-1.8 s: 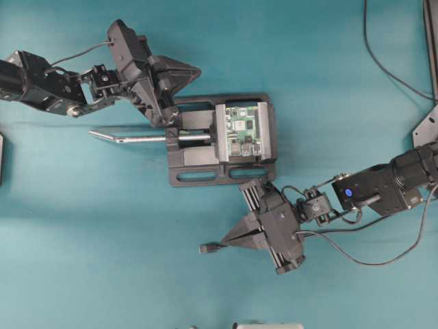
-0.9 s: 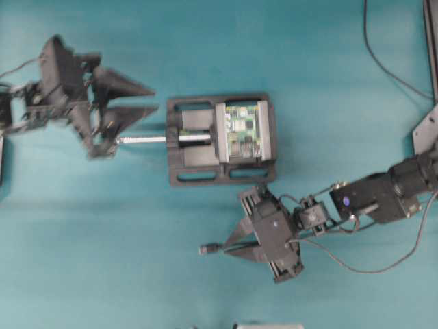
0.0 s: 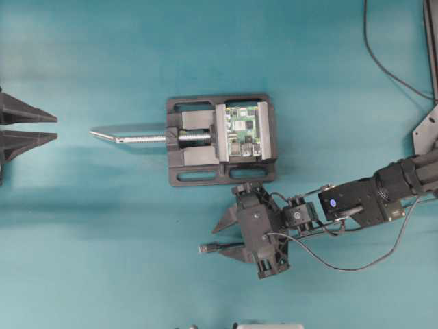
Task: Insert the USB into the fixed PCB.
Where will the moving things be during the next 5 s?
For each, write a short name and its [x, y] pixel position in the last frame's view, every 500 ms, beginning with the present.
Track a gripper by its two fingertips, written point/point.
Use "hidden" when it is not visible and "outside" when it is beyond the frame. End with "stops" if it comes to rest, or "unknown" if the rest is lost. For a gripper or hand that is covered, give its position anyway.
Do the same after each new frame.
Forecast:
black USB cable plug: [209, 248] [209, 248] [209, 252] [212, 250] [214, 249] [215, 249] [222, 222] [235, 203] [250, 190] [255, 184] [252, 186]
robot's right gripper: [214, 261]/[206, 234] [215, 271]/[208, 244] [217, 269]/[213, 256] [221, 271]/[217, 257] [225, 268]/[221, 256] [223, 266]/[220, 254] [222, 229]/[225, 217] [236, 207]/[244, 198] [247, 199]/[258, 193] stops

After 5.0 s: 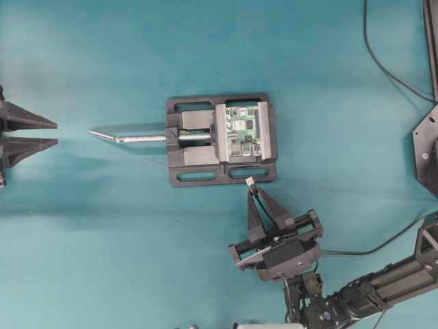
black USB cable plug: [252, 186] [253, 179] [254, 172] [256, 168] [258, 166] [258, 165] stops
robot's right gripper: [249, 198]/[261, 194] [247, 189]/[259, 186] [251, 182]/[263, 179] [250, 179]/[263, 176] [254, 179]/[266, 176] [253, 174]/[266, 172] [255, 174]/[268, 172] [256, 171]/[269, 170] [254, 170]/[267, 168] [250, 169]/[262, 167] [250, 168]/[262, 166]

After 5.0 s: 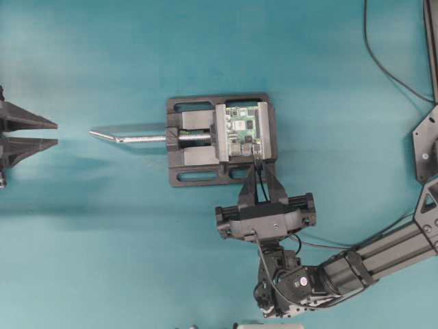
robot's right gripper: [250, 168]/[262, 167] [250, 167]/[263, 165] [253, 165]/[266, 163] [247, 160]/[260, 158] [247, 160]/[260, 158] [247, 160]/[259, 158] [246, 160]/[259, 158] [245, 160]/[258, 159] [245, 162]/[258, 160] [243, 166]/[257, 164] [242, 174]/[257, 172]

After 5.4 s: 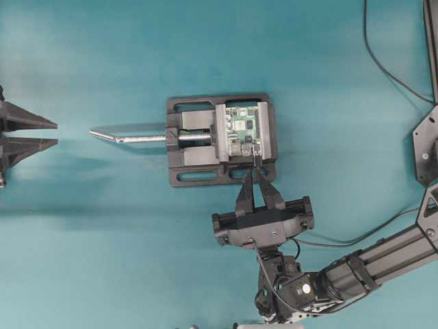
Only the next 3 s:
robot's right gripper: [243, 176]/[258, 173] [248, 176]/[270, 171] [254, 172]/[281, 166] [278, 130]/[302, 117] [326, 105]/[341, 85] [363, 105]/[366, 97] [359, 124]/[361, 117]

